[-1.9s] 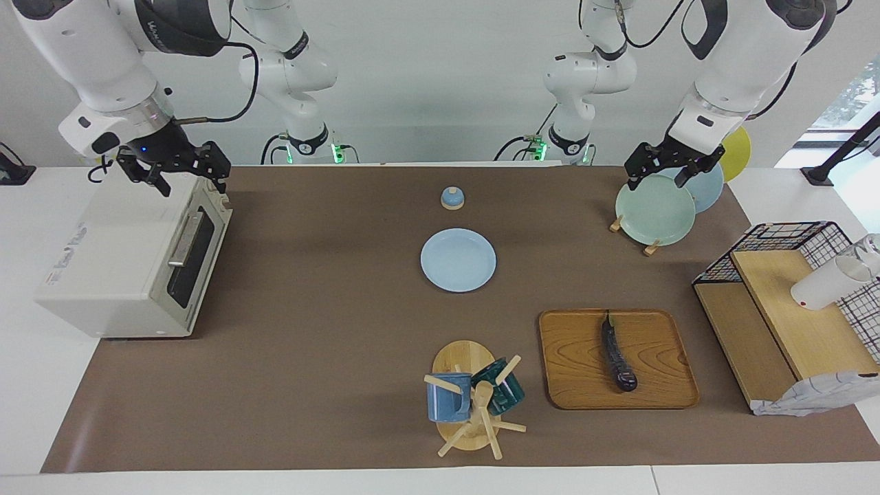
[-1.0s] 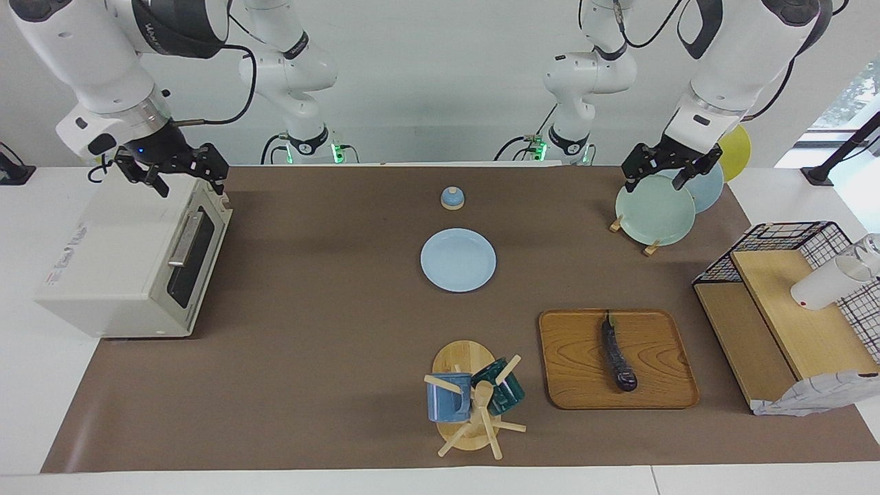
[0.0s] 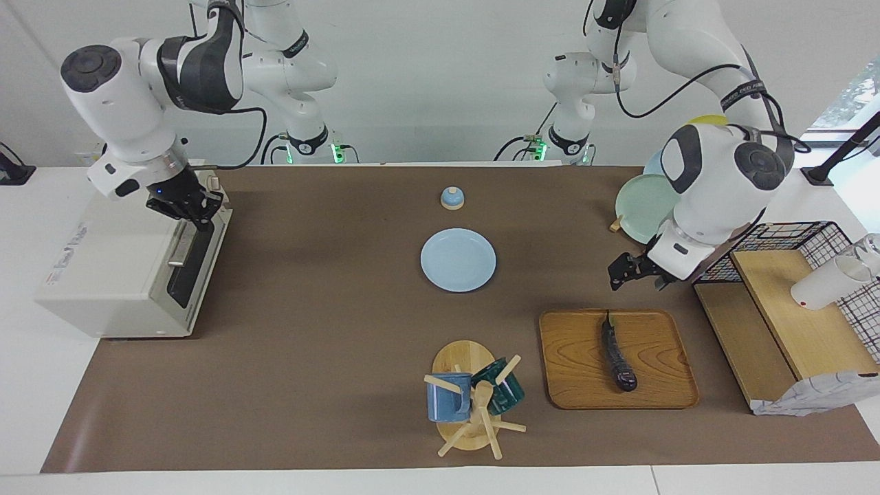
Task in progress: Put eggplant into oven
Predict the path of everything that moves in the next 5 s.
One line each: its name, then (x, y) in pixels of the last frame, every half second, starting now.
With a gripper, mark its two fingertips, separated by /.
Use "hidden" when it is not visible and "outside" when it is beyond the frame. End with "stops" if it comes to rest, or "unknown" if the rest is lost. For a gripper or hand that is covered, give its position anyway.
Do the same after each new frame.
dark purple eggplant: (617, 356) (617, 356) (618, 356) (624, 355) (618, 319) (558, 266) (486, 254) (468, 256) stops
oven door with glass window: (195, 257) (195, 257) (195, 257) (196, 258) (210, 266) (229, 276) (236, 278) stops
robot's left gripper: (616, 288)/(657, 288) (598, 335)/(636, 336) (591, 342)/(630, 345) (604, 346)/(618, 347) (616, 306)/(627, 305) (546, 247)/(558, 246) (466, 241)/(476, 241) (456, 246)/(466, 246) (451, 251)/(470, 252) (516, 245)/(555, 246) (612, 237)/(654, 237)
robot's right gripper: (202, 228)/(203, 228) (189, 238)/(190, 238) (190, 237)/(190, 237) (193, 239)/(193, 239) (247, 256)/(247, 256) (273, 275)/(273, 275) (279, 283)/(279, 283) (323, 274)/(324, 274) (325, 274)/(343, 273) (373, 264)/(391, 262) (484, 248)/(502, 248)

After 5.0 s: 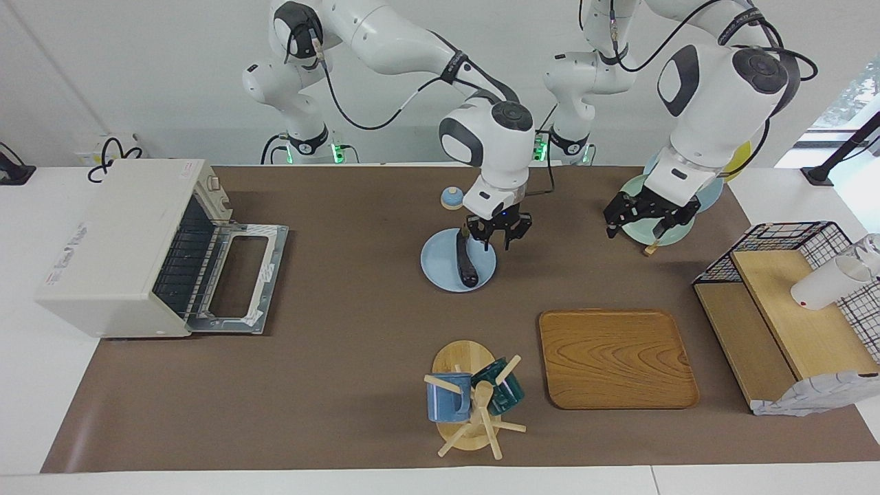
dark purple eggplant: (465, 261) (465, 261) (465, 261) (456, 255) (419, 264) (330, 272) (237, 272) (204, 269) (196, 264) stops
light blue plate: (458, 260) (458, 260) (458, 260) (452, 257) (415, 266) (326, 272) (236, 271) (203, 268) (195, 263) stops
robot's left gripper: (613, 236)/(655, 236) (616, 203)/(659, 203) (619, 193)/(663, 193) (629, 183)/(673, 182) (630, 185)/(674, 183) (636, 185)/(680, 183) stops
robot's right gripper: (485, 249)/(503, 249) (481, 262)/(500, 261) (479, 258)/(498, 256) (485, 257)/(488, 256) (462, 255)/(463, 255) (364, 270)/(365, 270) (276, 258)/(277, 258) (244, 259)/(245, 259) (236, 255)/(237, 255) (229, 251)/(239, 250) (250, 252)/(264, 250)

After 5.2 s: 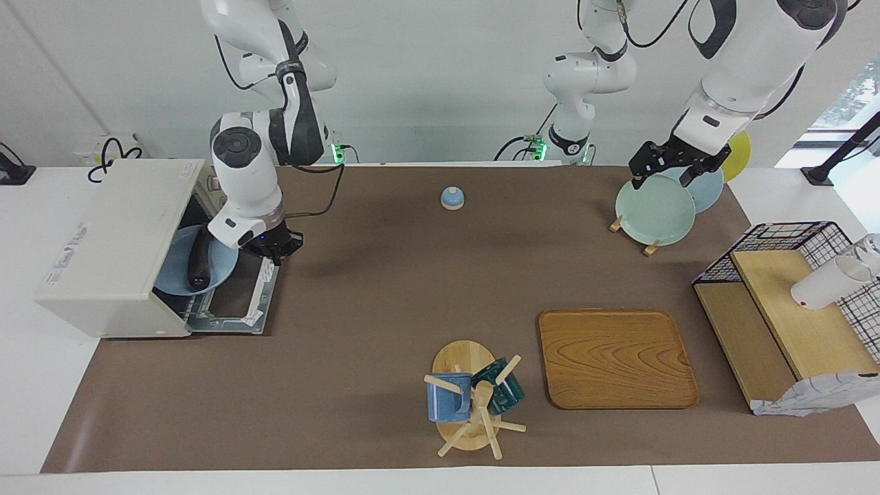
dark purple eggplant: (198, 260) (198, 260) (198, 260) (189, 259) (175, 257) hidden hidden hidden hidden hidden hidden
light blue plate: (194, 260) (194, 260) (194, 260) (186, 258) (170, 256) (162, 256) stops
oven door with glass window: (239, 278) (239, 278) (238, 277) (227, 272) (206, 263) (196, 258) stops
robot's right gripper: (276, 262)/(276, 262) (284, 277)/(284, 277) (280, 279)/(280, 278) (272, 268)/(272, 268) (217, 241)/(217, 241) (184, 229)/(189, 229) (192, 203)/(196, 203) (201, 211)/(221, 208) (179, 208)/(228, 201) stops

